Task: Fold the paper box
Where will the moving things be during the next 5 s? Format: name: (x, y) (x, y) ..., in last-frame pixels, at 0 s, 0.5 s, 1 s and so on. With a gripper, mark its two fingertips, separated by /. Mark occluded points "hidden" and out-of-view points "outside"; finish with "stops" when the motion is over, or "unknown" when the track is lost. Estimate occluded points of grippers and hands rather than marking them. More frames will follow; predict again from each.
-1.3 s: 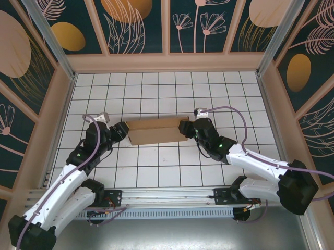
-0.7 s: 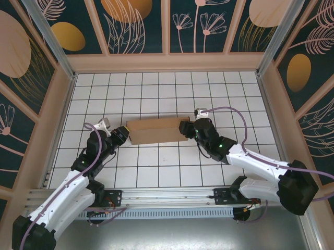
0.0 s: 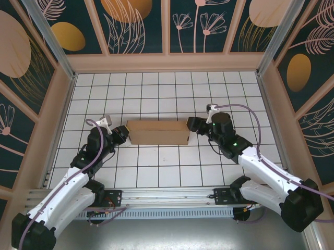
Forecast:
brown cardboard box: (159, 133) (159, 133) (159, 133) (159, 133) (159, 133) (158, 136) (157, 141) (157, 143) (157, 143) (162, 138) (166, 134)
robot's left gripper: (124, 129)/(126, 128) (124, 129)/(126, 128) (124, 128)/(126, 128) (124, 128)/(126, 127) (124, 128)/(126, 127) (124, 133)/(124, 133) (127, 151)/(127, 151) (122, 145)/(130, 141) (123, 144)/(131, 141) (136, 138)/(142, 136) (107, 114)/(125, 107)
robot's right gripper: (189, 119)/(199, 120) (189, 125)/(194, 126) (188, 126)/(193, 126) (188, 128)/(195, 128) (188, 130)/(192, 130) (186, 136)/(189, 135) (187, 152)/(190, 151) (189, 147)/(197, 147) (183, 144)/(191, 145) (192, 131)/(196, 133) (195, 107)/(212, 108)

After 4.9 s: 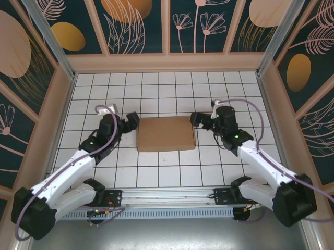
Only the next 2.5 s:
robot's left gripper: (117, 121)/(133, 114) (93, 123)/(113, 121) (85, 120)/(103, 115) (89, 114)/(108, 111) stops
robot's right gripper: (193, 115)/(209, 117) (206, 112)/(225, 110) (226, 121)/(244, 124) (225, 111)/(242, 113) stops

